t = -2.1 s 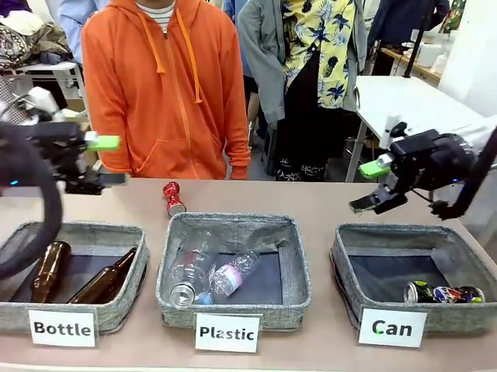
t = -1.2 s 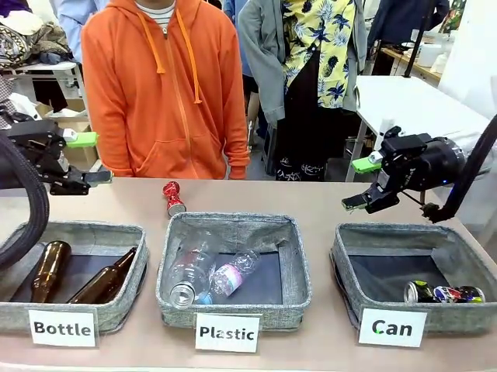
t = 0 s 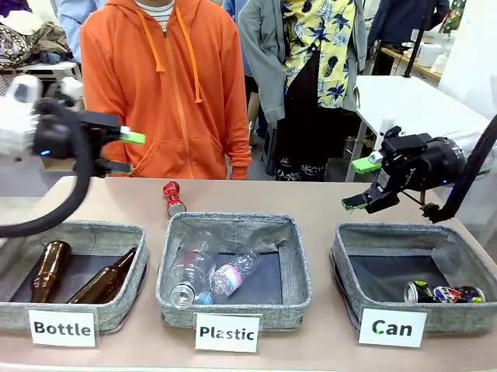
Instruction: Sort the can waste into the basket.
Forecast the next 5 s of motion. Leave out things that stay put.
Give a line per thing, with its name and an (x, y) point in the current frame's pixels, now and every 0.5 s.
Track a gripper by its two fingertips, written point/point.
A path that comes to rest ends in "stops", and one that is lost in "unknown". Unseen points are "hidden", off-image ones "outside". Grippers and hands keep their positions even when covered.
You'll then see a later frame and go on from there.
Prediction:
crushed red can: (174, 199) (174, 199) (174, 199) (174, 199) (174, 199) (174, 199) (174, 199) (174, 199) (171, 197) (167, 195) (137, 184)
robot's left gripper: (138, 141)/(130, 168) (179, 186)/(149, 193) (178, 187)/(146, 193) (157, 185)/(126, 195) (200, 188)/(171, 197) (188, 190)/(158, 197) (187, 205)/(161, 209) (185, 202)/(167, 205) (180, 204)/(173, 205) (178, 197)/(171, 197) (152, 192)/(146, 189)

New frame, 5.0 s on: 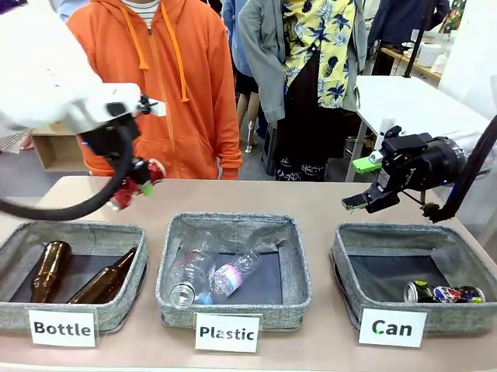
crushed red can: (137, 184) (146, 183) (154, 182) (163, 180) (228, 186) (371, 216) (417, 237) (426, 251) (430, 269) (426, 274) (426, 274)
robot's left gripper: (152, 192)/(146, 189) (142, 195)/(137, 191) (142, 195)/(137, 191) (144, 197)/(140, 193) (214, 184)/(211, 177) (382, 229)/(381, 221) (433, 254)/(430, 245) (431, 248)/(424, 229) (425, 241)/(415, 213) (347, 186)/(341, 169) (229, 149)/(220, 146)
robot's right gripper: (345, 205)/(354, 168) (345, 205)/(353, 168) (345, 205)/(354, 168) (350, 209)/(358, 172) (436, 215)/(445, 172) outside outside outside outside (488, 199)/outside (341, 165)/(339, 130)

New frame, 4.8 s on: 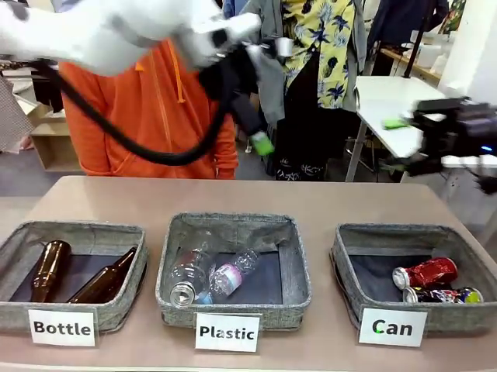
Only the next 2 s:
robot's left gripper: (276, 155)/(269, 145) (161, 138)/(152, 152) (100, 153)/(106, 185) stops
robot's right gripper: (391, 166)/(393, 128) (305, 183)/(304, 148) (339, 178)/(346, 138) (348, 178)/(353, 139) (347, 178)/(353, 139)

